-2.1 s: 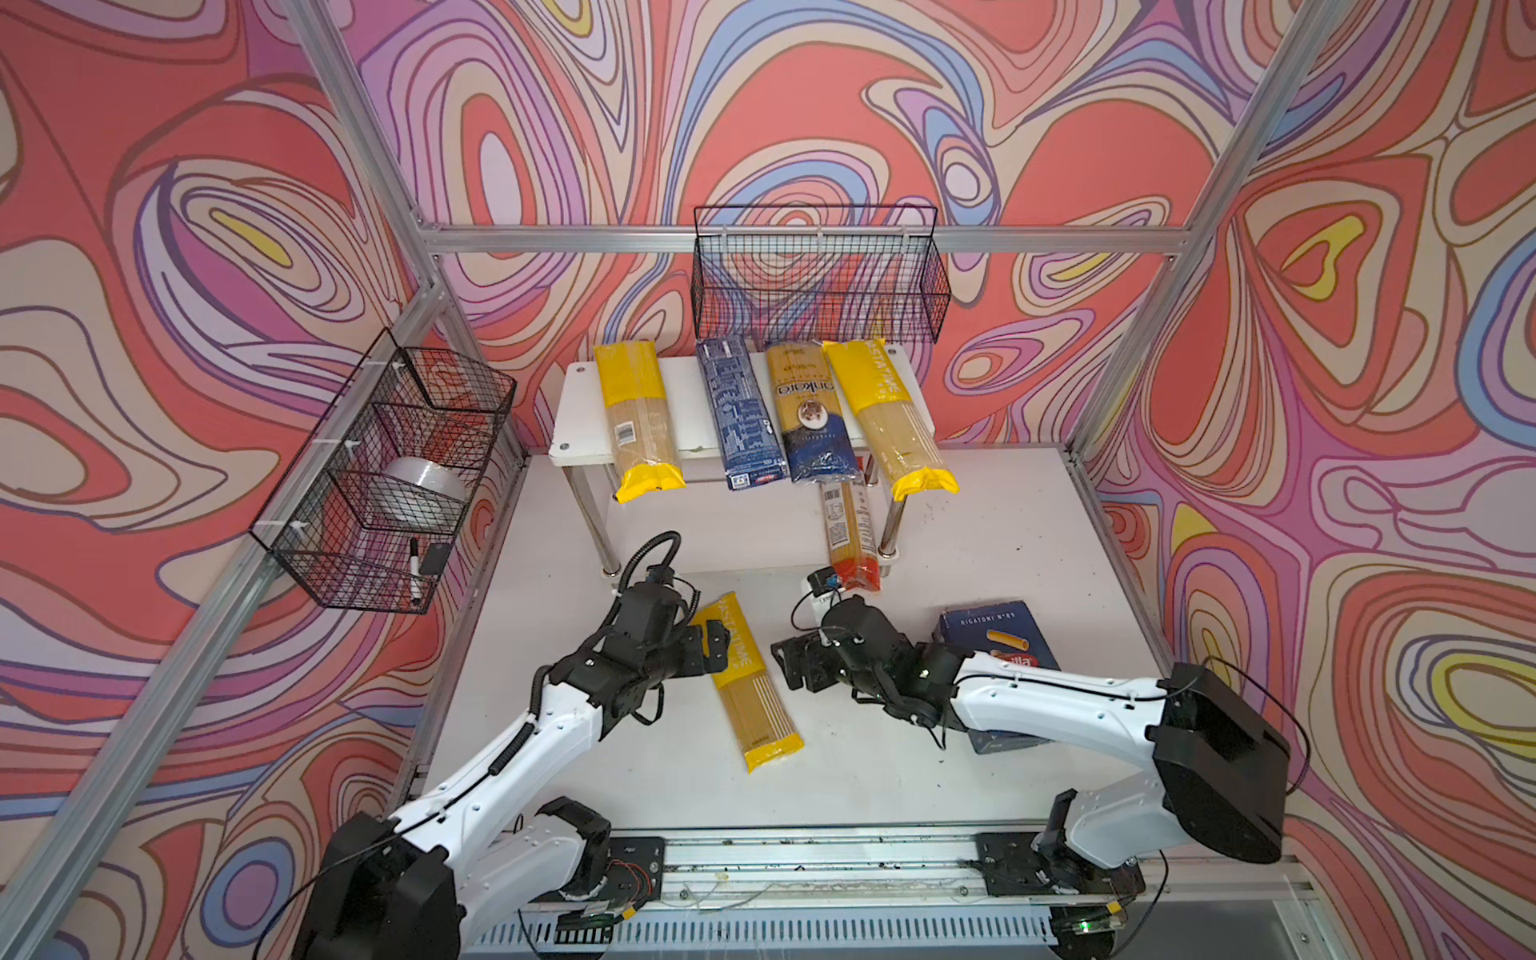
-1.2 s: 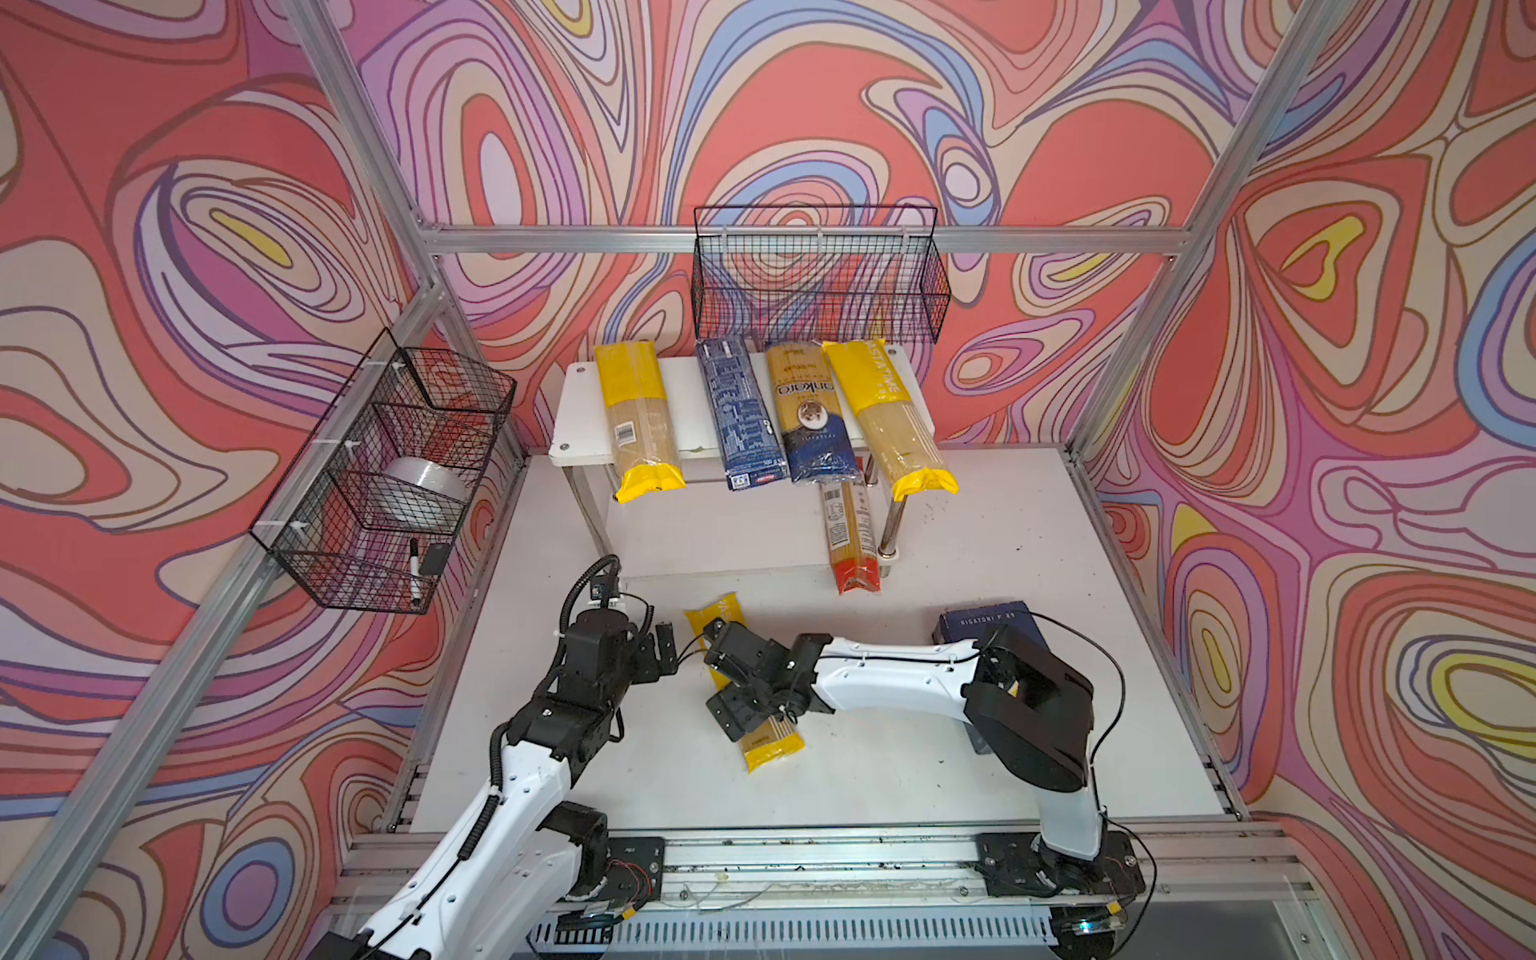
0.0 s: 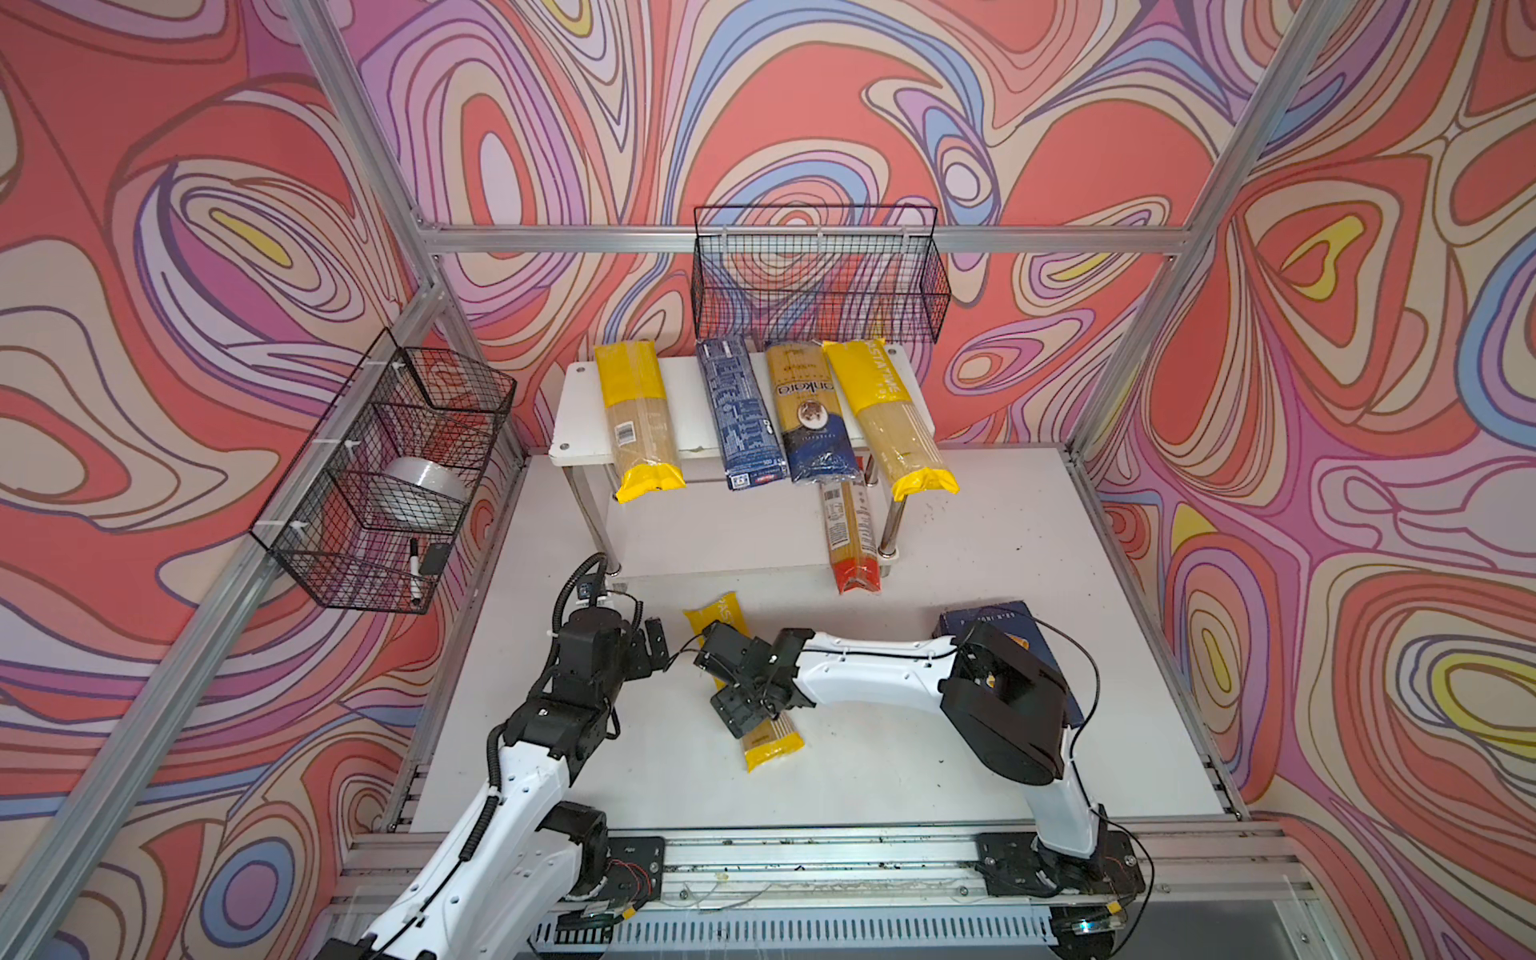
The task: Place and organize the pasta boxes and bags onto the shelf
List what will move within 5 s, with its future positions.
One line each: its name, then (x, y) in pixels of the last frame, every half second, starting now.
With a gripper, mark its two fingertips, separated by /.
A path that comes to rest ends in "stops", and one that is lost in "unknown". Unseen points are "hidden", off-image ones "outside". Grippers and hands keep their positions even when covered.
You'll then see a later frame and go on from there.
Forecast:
yellow spaghetti bag: (746, 682) (744, 677) (744, 679) (766, 687) (788, 695) stops
robot's right gripper: (729, 715)/(766, 682) (736, 706)/(760, 685) (741, 702)/(760, 686) (788, 704)/(806, 691) (795, 676)/(808, 668) (756, 686)/(798, 659) (767, 717)/(809, 683) stops

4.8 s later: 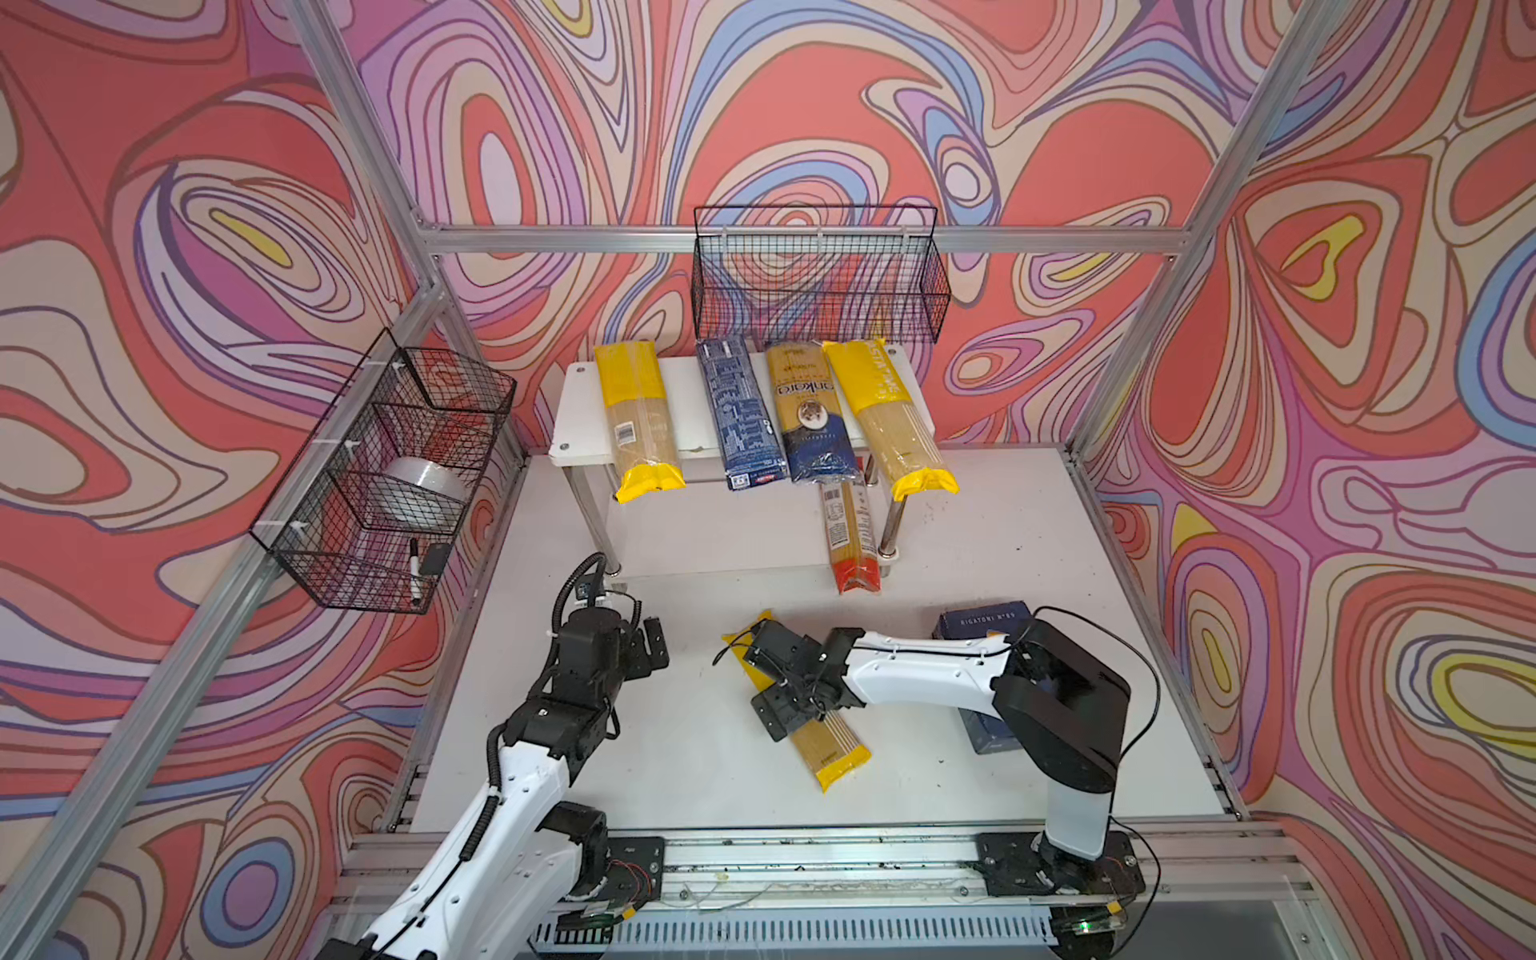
yellow spaghetti bag: (797, 698) (795, 698) (791, 697) (792, 686) (798, 662) (789, 599) (786, 550) (798, 523) (805, 515) stops
robot's right gripper: (768, 720)/(813, 684) (772, 712)/(806, 688) (775, 698)/(786, 690) (781, 695)/(794, 688) (785, 668)/(798, 662) (779, 586)/(792, 583) (772, 558)/(785, 556) (788, 525)/(801, 524) stops

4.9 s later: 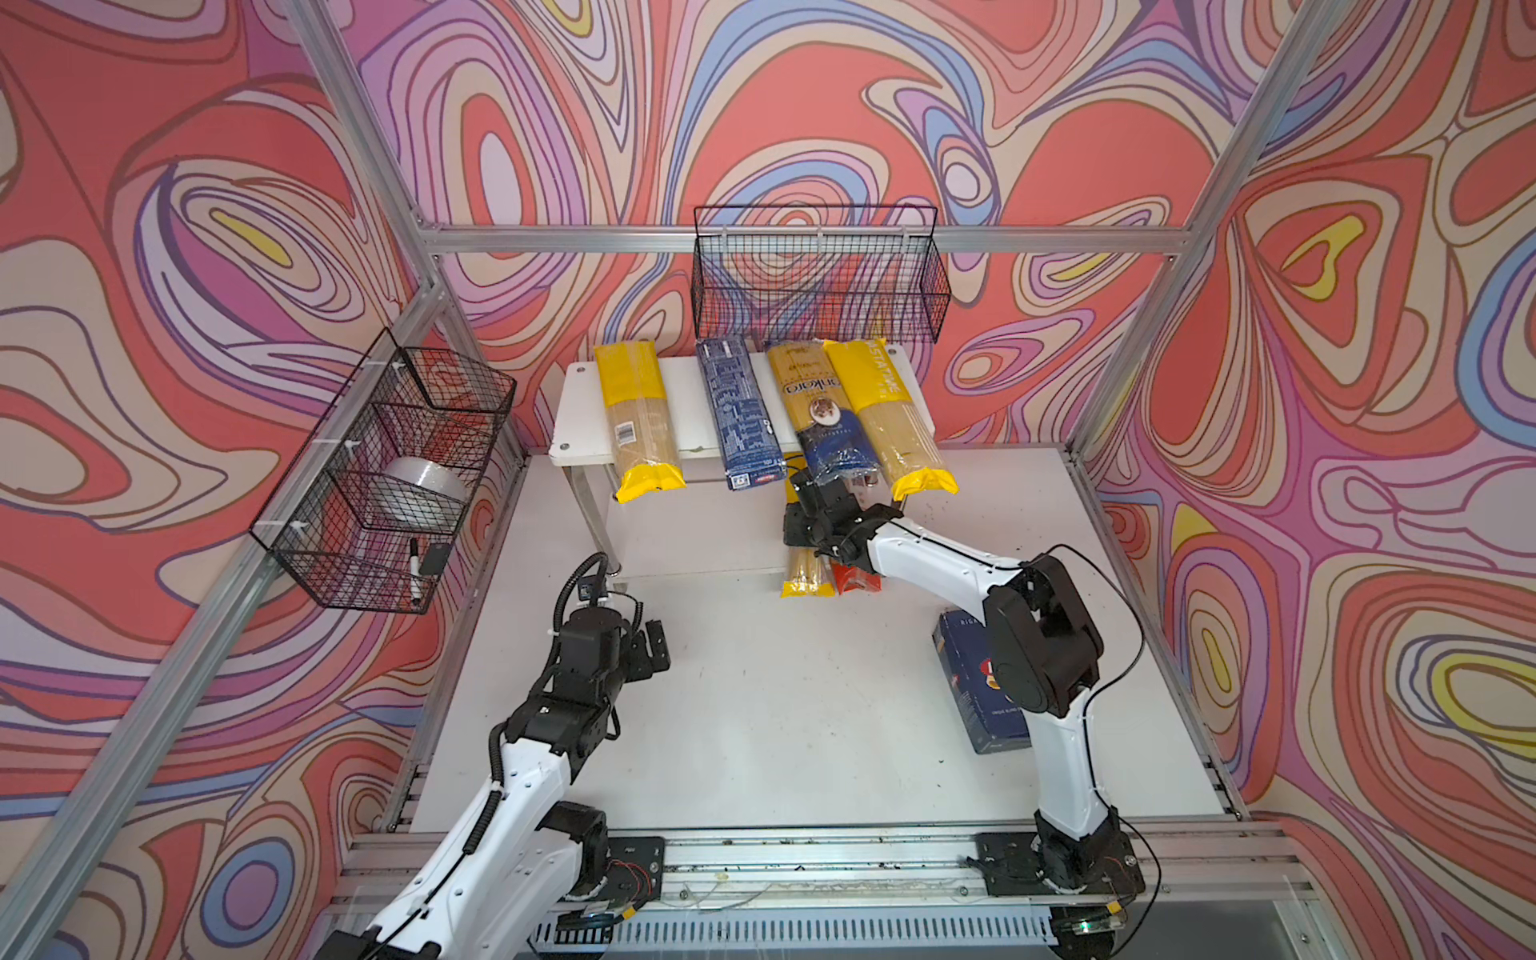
robot's right gripper: (794, 517)/(807, 518) (788, 506)/(819, 509) (792, 521)/(825, 524) (800, 551)/(826, 552) (789, 581)/(811, 579) (782, 602)/(805, 599) (777, 602)/(801, 600) (776, 598)/(800, 596) (800, 595)/(829, 588) (906, 617)/(945, 619) (941, 622)/(983, 630)

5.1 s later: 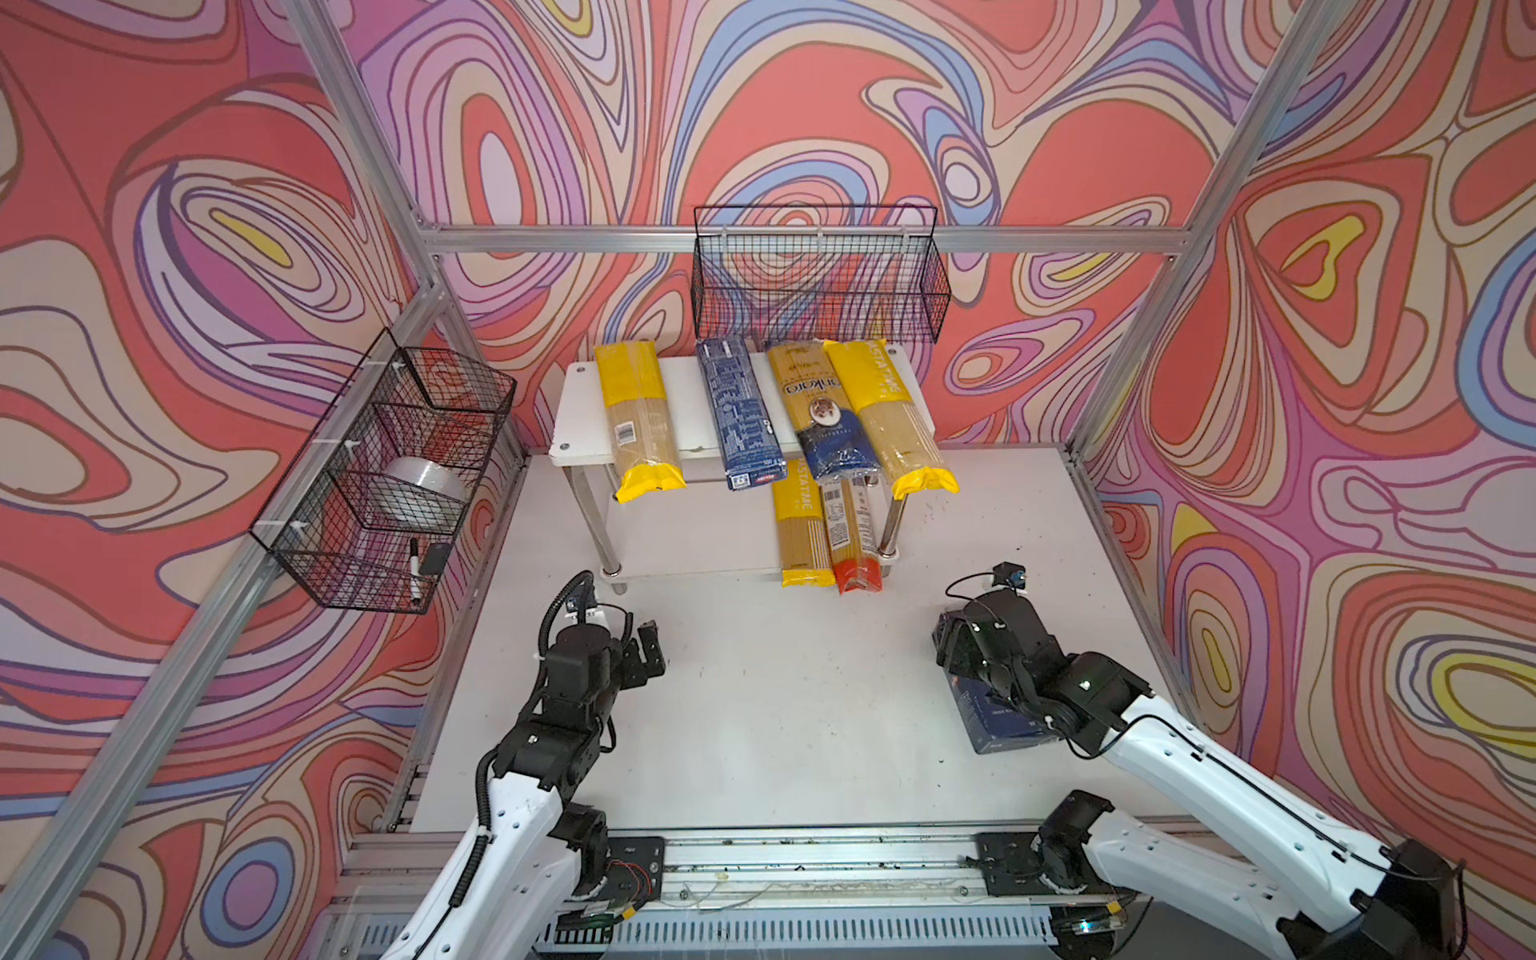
blue Barilla pasta box: (1003, 674) (1003, 674) (1001, 674) (951, 679) (900, 684) (874, 686) (856, 679) (833, 672) stops
robot's left gripper: (589, 637)/(652, 624) (589, 637)/(652, 624) (589, 637)/(652, 625) (589, 637)/(653, 625) (590, 637)/(653, 625) (597, 636)/(660, 626) (614, 634)/(675, 631) (674, 633)/(728, 642) (703, 630)/(753, 642) (730, 648)/(777, 665) (714, 660)/(762, 675)
robot's right gripper: (940, 628)/(982, 637) (939, 648)/(981, 658) (918, 654)/(959, 663) (847, 672)/(880, 673) (877, 688)/(918, 692) (927, 709)/(971, 725) (889, 686)/(938, 692) (843, 654)/(892, 652) (820, 653)/(867, 649) (796, 656)/(840, 651) (806, 648)/(855, 646)

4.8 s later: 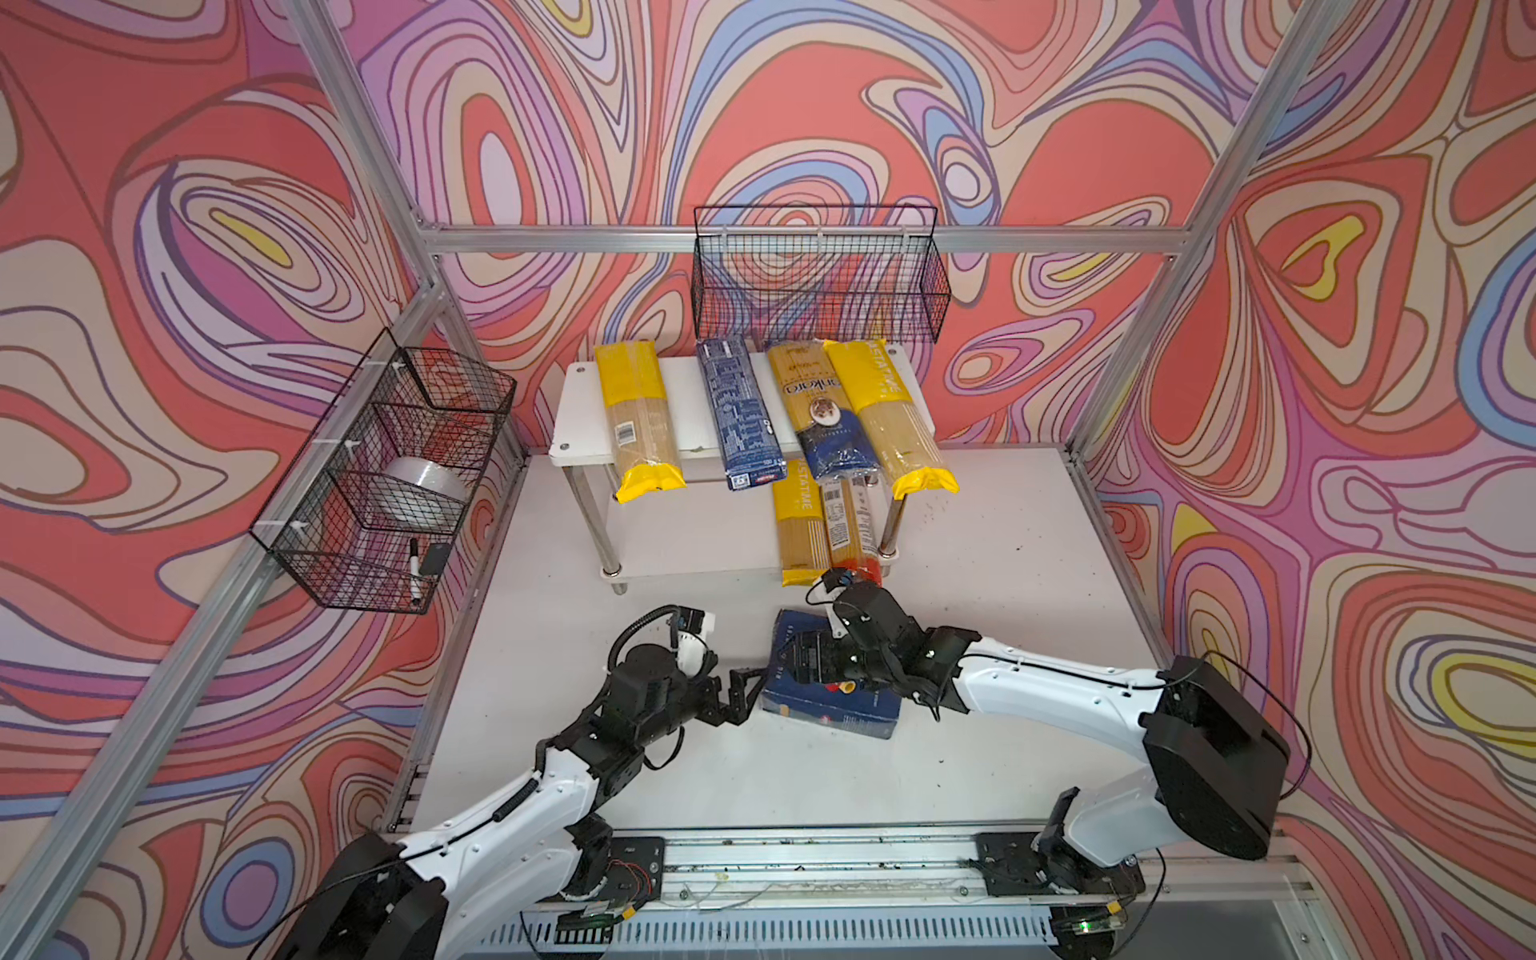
blue Barilla pasta box: (833, 672) (834, 672) (835, 672) (833, 672) (820, 668) (787, 669) (766, 659) (749, 646) (732, 629) (718, 613) (707, 596)
robot's left gripper: (718, 659)/(766, 673) (724, 664)/(772, 678) (744, 661)/(790, 679) (765, 669)/(810, 690) (765, 672)/(812, 693) (731, 687)/(780, 705) (707, 690)/(759, 705) (699, 664)/(755, 681) (681, 654)/(741, 673) (672, 638)/(734, 659) (663, 617)/(728, 638)
robot's right gripper: (777, 655)/(822, 649) (861, 676)/(912, 681) (871, 696)/(919, 707) (851, 686)/(900, 694) (830, 687)/(880, 690) (794, 685)/(845, 682) (767, 677)/(816, 672) (755, 660)/(804, 654) (735, 639)/(785, 630) (723, 621)/(773, 613) (714, 609)/(765, 600)

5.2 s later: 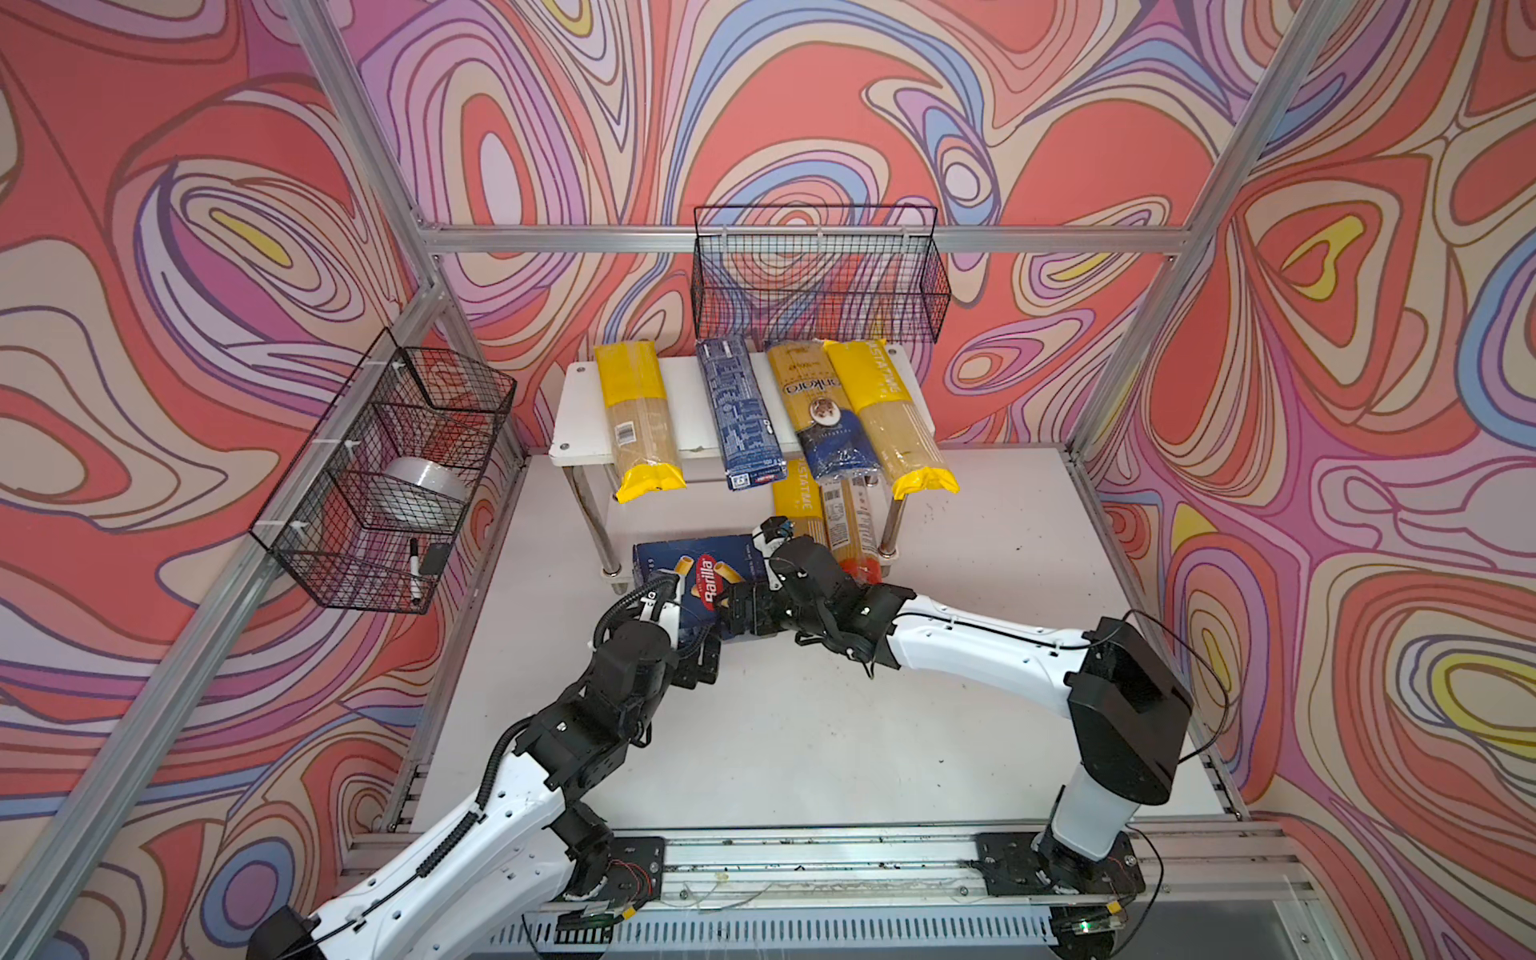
blue Barilla pasta box: (703, 588) (696, 569) (696, 562) (699, 551) (702, 540) stops
robot's left gripper: (657, 606)/(722, 622) (654, 593)/(719, 606) (655, 586)/(718, 596) (657, 557)/(718, 563) (652, 549)/(711, 550) (644, 543)/(704, 541) (634, 533)/(696, 529) (620, 556)/(683, 547) (555, 620)/(617, 594) (543, 650)/(603, 619) (548, 639)/(609, 613)
robot's right gripper: (709, 605)/(760, 594) (704, 586)/(756, 573) (704, 576)/(755, 565) (706, 546)/(756, 538) (703, 539)/(751, 532) (704, 537)/(750, 530) (711, 545)/(757, 531) (723, 562)/(762, 546) (663, 639)/(691, 613) (648, 625)/(679, 598) (649, 609)/(683, 586)

